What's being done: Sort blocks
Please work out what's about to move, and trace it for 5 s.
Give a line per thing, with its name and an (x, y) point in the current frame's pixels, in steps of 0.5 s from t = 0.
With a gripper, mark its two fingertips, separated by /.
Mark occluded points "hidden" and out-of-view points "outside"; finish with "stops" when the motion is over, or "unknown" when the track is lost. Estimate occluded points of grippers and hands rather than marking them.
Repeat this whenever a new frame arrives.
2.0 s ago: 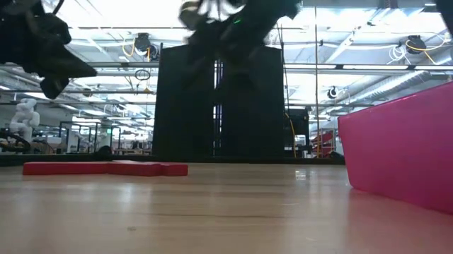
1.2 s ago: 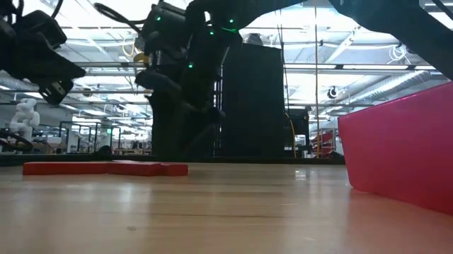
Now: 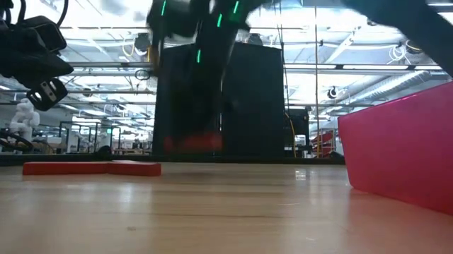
red block: (193, 143) (307, 14) (405, 22) (438, 57) (447, 86) hidden hidden hidden hidden hidden hidden
red block: (134, 169) (134, 169) (134, 169) (134, 169) (134, 169) (134, 169) (134, 169) (134, 167) (134, 166) (200, 103) (310, 1)
left gripper: (73, 70)/(71, 68) (73, 67)/(72, 66) (81, 75)/(79, 73) (91, 79)/(88, 77) (90, 80)/(87, 75) (76, 69)/(72, 60) (60, 50)/(55, 39) (58, 50)/(52, 39) (60, 56)/(53, 44) stops
right gripper: (180, 145)/(193, 143) (286, 19)/(301, 13) (372, 33)/(390, 25) (429, 62)/(441, 57) (403, 76)/(416, 76) (291, 76)/(314, 80) (168, 119)/(194, 124) (142, 144)/(164, 145) (141, 165)/(156, 162) outside outside

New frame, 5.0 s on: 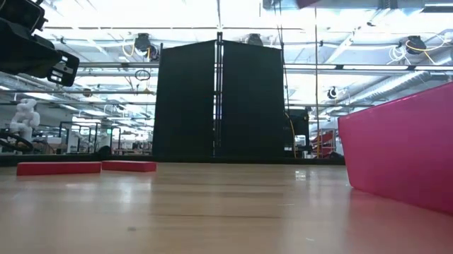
red block: (129, 166) (129, 166) (129, 166) (129, 166) (129, 166) (129, 166) (129, 166) (128, 166) (127, 166) (163, 112) (208, 45)
left gripper: (60, 58)/(54, 47) (60, 58)/(54, 47) (61, 59)/(54, 47) (61, 60)/(54, 48) (64, 61)/(56, 49) (66, 63)/(57, 51) (67, 66)/(57, 53) (67, 67)/(57, 54) stops
right gripper: outside outside outside (405, 25)/(435, 11) (272, 44)/(300, 45) (155, 72)/(179, 84) (123, 120)/(147, 126) (117, 163)/(138, 162) (117, 169)/(133, 166) (155, 115)/(168, 111) (202, 46)/(214, 43)

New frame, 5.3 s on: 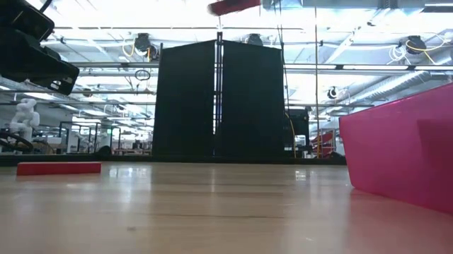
red block: (235, 5) (330, 3) hidden hidden hidden hidden hidden hidden hidden hidden hidden
left gripper: (71, 69)/(60, 56) (72, 70)/(61, 57) (78, 71)/(62, 58) (83, 73)/(67, 61) (85, 74)/(76, 67) (91, 78)/(89, 75) (92, 81)/(90, 78) (92, 83)/(90, 80) (92, 85)/(90, 82) (92, 88)/(90, 85) (92, 90)/(90, 87)
right gripper: (230, 4)/(242, 1) outside outside (418, 93)/(440, 93) (412, 79)/(444, 75) (367, 10)/(396, 47) (210, 30)/(234, 40) (132, 39)/(153, 54) (107, 73)/(126, 83) (81, 107)/(100, 111) (55, 142)/(74, 140)

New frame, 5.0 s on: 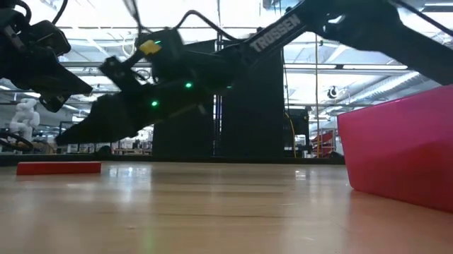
red block: (59, 168) (59, 168) (59, 168) (91, 167) (201, 83) (335, 17) (384, 50) (419, 81) hidden hidden hidden
left gripper: (92, 90)/(90, 87) (92, 92)/(90, 89) (92, 94)/(90, 91) (92, 95)/(90, 92) (92, 95)/(90, 92) (92, 95)/(90, 92) (92, 95)/(90, 92) (92, 95)/(90, 92) (92, 95)/(90, 92) (93, 93)/(90, 91) (101, 41)/(97, 38)
right gripper: (55, 142)/(74, 140) (63, 156)/(80, 153) (71, 169)/(87, 165) (105, 171)/(116, 165) (218, 78)/(229, 72) (351, 8)/(362, 4) (410, 40)/(419, 37) (450, 69)/(452, 64) outside (419, 86)/(444, 85) outside

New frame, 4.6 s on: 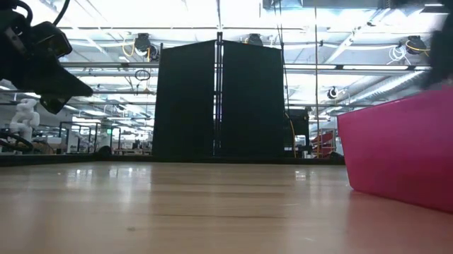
left gripper: (93, 93)/(91, 90) (103, 28)/(99, 25) (39, 27)/(51, 7) (29, 34)/(42, 12) (30, 60)/(42, 36) (76, 63)/(67, 52) (107, 61)/(102, 57) (117, 68)/(114, 66) (119, 75)/(116, 73) (116, 81)/(113, 79) (117, 83)/(114, 80)
right gripper: (419, 86)/(444, 85) outside outside outside (411, 13)/(432, 21) (396, 5)/(414, 16) (377, 24)/(366, 35) (379, 20)/(359, 33) (384, 13)/(363, 28) (368, 41)/(353, 54) (366, 54)/(352, 66)

